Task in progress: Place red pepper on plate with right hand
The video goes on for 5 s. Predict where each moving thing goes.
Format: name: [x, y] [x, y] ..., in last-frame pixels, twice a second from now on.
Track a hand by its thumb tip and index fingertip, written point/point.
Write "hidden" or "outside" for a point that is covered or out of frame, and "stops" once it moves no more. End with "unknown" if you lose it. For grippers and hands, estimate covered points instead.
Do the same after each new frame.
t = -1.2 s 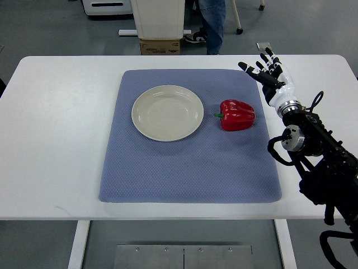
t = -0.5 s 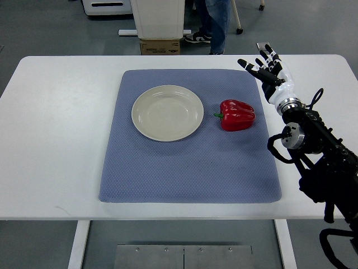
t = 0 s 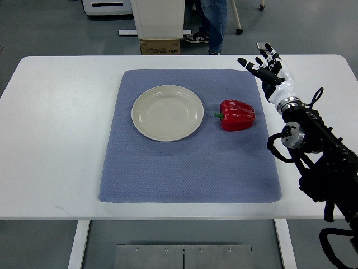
right robot hand: [238, 59]/[256, 58] [238, 54]/[256, 53] [239, 48]/[256, 47] [239, 49]/[255, 48] [235, 54]/[252, 51] [229, 62]/[247, 57] [220, 79]/[239, 63] [213, 102]/[223, 66] [218, 116]/[218, 74] [225, 126]/[218, 82] [230, 129]/[220, 91]

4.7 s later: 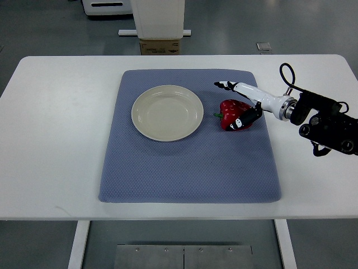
red bell pepper: [237, 115] [236, 115] [223, 110] [201, 102] [179, 94] [160, 97] [168, 106] [170, 108] [172, 109] stops
right robot hand: [227, 129]/[218, 86] [232, 129]/[221, 94] [222, 125]/[209, 92] [200, 116]/[187, 84] [178, 108]/[166, 77] [159, 111]/[146, 79] [165, 120]/[155, 90] [167, 122]/[157, 92] [164, 113]/[160, 71] [170, 91]/[180, 53] [193, 59]/[215, 41]

